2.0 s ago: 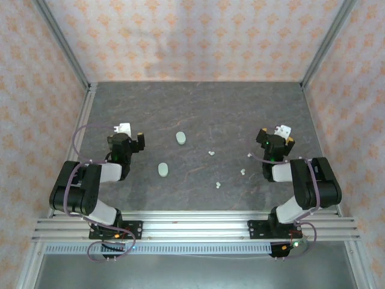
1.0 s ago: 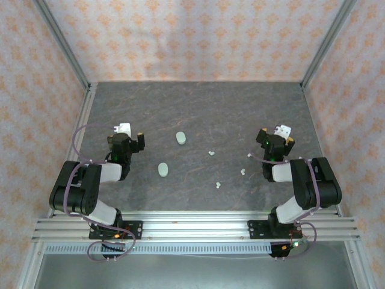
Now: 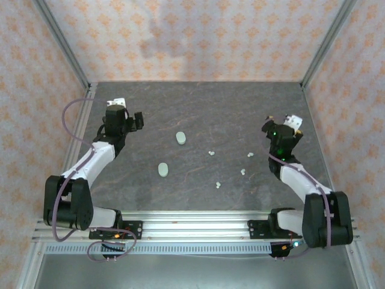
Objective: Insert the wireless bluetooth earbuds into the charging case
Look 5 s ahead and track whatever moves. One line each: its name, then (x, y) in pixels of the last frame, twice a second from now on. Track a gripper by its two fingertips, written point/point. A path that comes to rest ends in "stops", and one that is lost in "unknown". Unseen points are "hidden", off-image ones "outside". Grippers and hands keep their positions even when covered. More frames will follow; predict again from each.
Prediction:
mint green charging case: (180, 138) (180, 138) (180, 138) (180, 138) (181, 140) (189, 150) (190, 152) (188, 151) (190, 152) (192, 154) (192, 155)
robot's left gripper: (115, 118)/(137, 115) (157, 133)/(175, 132) (174, 137)/(189, 137) (175, 136)/(187, 136) (179, 136)/(185, 138) (184, 145)/(193, 149) (181, 138)/(193, 141) (183, 148)/(196, 150) (190, 148)/(196, 151) (190, 153)/(196, 159) (182, 136)/(192, 145)
robot's right gripper: (273, 119)/(293, 129) (252, 133)/(269, 143) (251, 140)/(270, 151) (250, 142)/(268, 153) (255, 143)/(272, 156) (255, 145)/(272, 159) (253, 146)/(270, 159) (250, 148)/(266, 162) (250, 148)/(266, 162) (250, 148)/(266, 162) (243, 149)/(259, 161)

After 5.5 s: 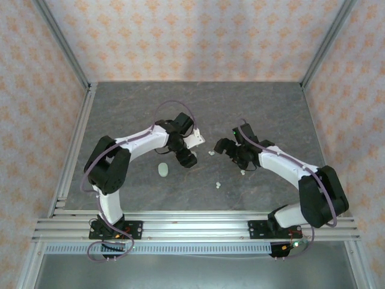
mint green charging case: (192, 156) (192, 157) (194, 158) (200, 148) (205, 145) (205, 144) (205, 142) (210, 129) (211, 119) (212, 114) (212, 113)
robot's left gripper: (186, 152)/(193, 163) (188, 156)/(193, 167) (188, 159)/(190, 164) (196, 146)/(199, 152) (201, 147)/(204, 152) (200, 149)/(203, 154) (200, 144)/(205, 152) (189, 119)/(201, 127) (191, 118)/(201, 127) (205, 119)/(212, 128) (209, 115)/(214, 122)
robot's right gripper: (218, 149)/(235, 159) (218, 148)/(234, 159) (221, 145)/(236, 157) (218, 146)/(229, 159) (209, 142)/(219, 154) (204, 142)/(209, 147) (205, 139)/(207, 143) (214, 123)/(214, 127) (215, 115)/(215, 119) (216, 110)/(216, 114) (217, 110)/(216, 114)

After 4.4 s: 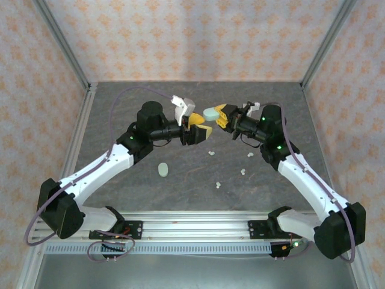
mint green charging case: (212, 114) (212, 113) (213, 113) (214, 113) (211, 122) (210, 122) (211, 120) (211, 118) (211, 117) (211, 120) (210, 123)
robot's left gripper: (205, 119)/(212, 129) (209, 115)/(214, 123) (211, 114)/(214, 118) (212, 115)/(214, 119) (208, 123)/(210, 127) (208, 124)/(210, 128) (208, 121)/(210, 125) (210, 120)/(211, 124) (209, 120)/(210, 123) (208, 120)/(209, 124) (210, 128)/(211, 132)
robot's right gripper: (216, 110)/(216, 114) (217, 110)/(216, 114) (217, 109)/(217, 114) (217, 105)/(216, 119) (226, 108)/(230, 111) (217, 116)/(220, 112) (215, 122)/(218, 117) (214, 120)/(216, 116) (213, 115)/(215, 113) (213, 112)/(215, 111) (219, 105)/(226, 108)

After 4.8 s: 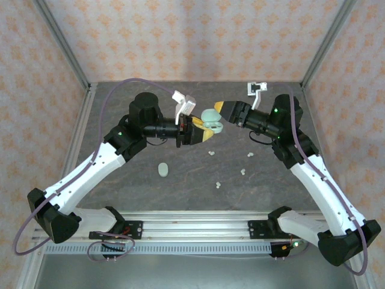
mint green charging case: (212, 122) (208, 125) (204, 128) (199, 131) (192, 132) (192, 132) (191, 134) (189, 135) stops
mint green earbud: (211, 153) (211, 153) (211, 153) (211, 153) (211, 153) (211, 153) (211, 153) (209, 153) (211, 151) (220, 148) (216, 145)
robot's left gripper: (210, 128)/(211, 132) (210, 129)/(211, 133) (203, 133)/(205, 137) (198, 136)/(200, 140) (191, 138)/(194, 142) (189, 137)/(193, 141) (188, 139)/(191, 144) (187, 140)/(190, 144) (186, 142)/(189, 147) (186, 141)/(189, 146) (190, 139)/(193, 144)
robot's right gripper: (216, 105)/(222, 107) (226, 103)/(233, 107) (231, 123)/(240, 130) (220, 147)/(226, 153) (215, 152)/(220, 157) (213, 151)/(217, 155) (212, 150)/(215, 154) (210, 150)/(213, 153) (211, 149)/(213, 150) (225, 145)/(226, 145) (225, 140)/(225, 140)

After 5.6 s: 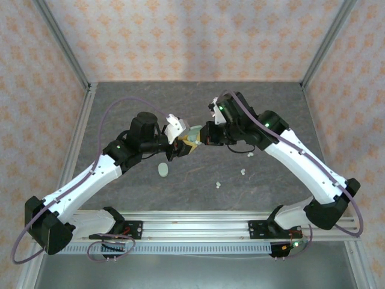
robot's right gripper: (201, 137)/(202, 138) (196, 137)/(197, 137) (195, 137)/(196, 137) (195, 137)/(197, 136) (191, 138)/(197, 137) (201, 127)/(209, 127) (248, 134)/(255, 137) (250, 155)/(258, 160) (247, 150)/(256, 157) (243, 152)/(253, 158) (239, 144)/(250, 148)

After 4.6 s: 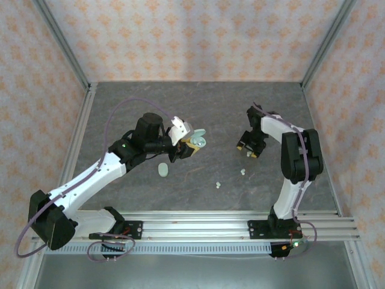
mint green earbud: (249, 154) (249, 152) (249, 152) (249, 152) (249, 152) (250, 152) (248, 151) (241, 146) (233, 139) (216, 138) (200, 137)
robot's right gripper: (242, 149)/(252, 155) (239, 144)/(250, 147) (245, 145)/(253, 145) (245, 150)/(251, 148) (247, 152)/(253, 150) (247, 152)/(252, 151) (247, 152)/(250, 152) (239, 144)/(240, 144) (235, 135)/(236, 136) (223, 123)/(224, 124) (203, 130)/(204, 130)

